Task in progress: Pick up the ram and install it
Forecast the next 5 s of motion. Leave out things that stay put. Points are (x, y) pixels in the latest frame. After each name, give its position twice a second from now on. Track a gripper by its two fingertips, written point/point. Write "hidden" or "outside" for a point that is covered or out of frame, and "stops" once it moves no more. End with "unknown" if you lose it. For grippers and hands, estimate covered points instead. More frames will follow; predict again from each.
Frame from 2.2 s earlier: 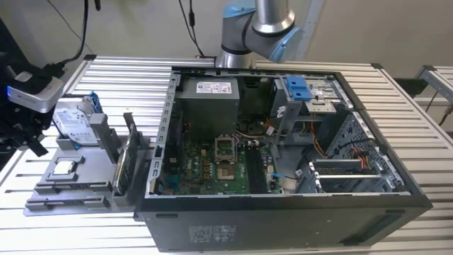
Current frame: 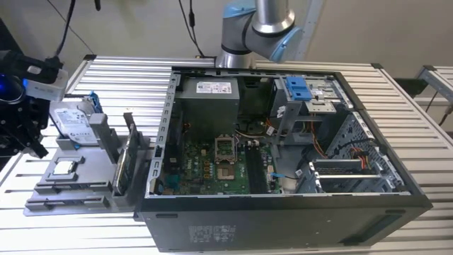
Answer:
gripper: (42, 156)/(42, 156) (42, 157)/(42, 157) (42, 158)/(42, 158) (42, 159)/(42, 159) (42, 160)/(42, 161) (42, 161)/(42, 161) (43, 160)/(41, 162) (46, 155)/(38, 167) (47, 153)/(36, 169) stops

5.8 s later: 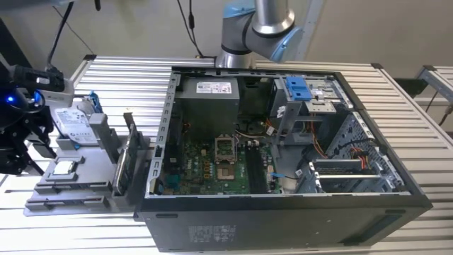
gripper: (50, 158)/(40, 174) (52, 161)/(42, 177) (54, 165)/(44, 181) (56, 170)/(46, 186) (57, 174)/(48, 190) (59, 176)/(50, 192) (60, 177)/(51, 193) (58, 178)/(49, 194) (59, 180)/(50, 196) (61, 183)/(53, 199) (63, 186)/(55, 202)

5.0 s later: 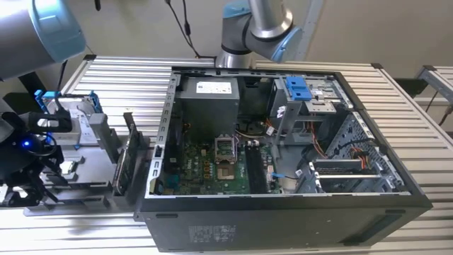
gripper: (63, 186)/(55, 202) (65, 189)/(57, 204) (66, 191)/(59, 207) (68, 193)/(61, 209) (69, 194)/(61, 210) (68, 195)/(61, 210) (68, 195)/(61, 210) (67, 199)/(63, 207) stops

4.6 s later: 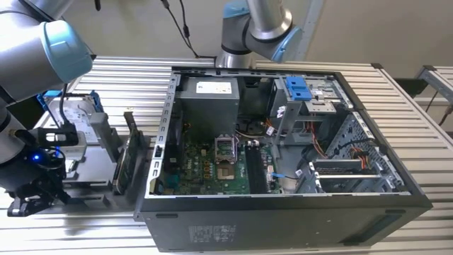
RAM stick: (67, 201) (67, 201) (66, 201) (65, 200) (64, 200) (63, 199) (62, 197) (60, 196) (59, 194) (57, 193) (55, 191)
gripper: (65, 202)/(64, 204) (65, 202)/(64, 204) (65, 202)/(64, 204) (64, 201)/(63, 203) (63, 199)/(62, 202) (63, 199)/(62, 201) (62, 198)/(61, 200) (60, 196)/(59, 198) (59, 195)/(58, 197) (57, 193)/(56, 195) (56, 192)/(55, 194)

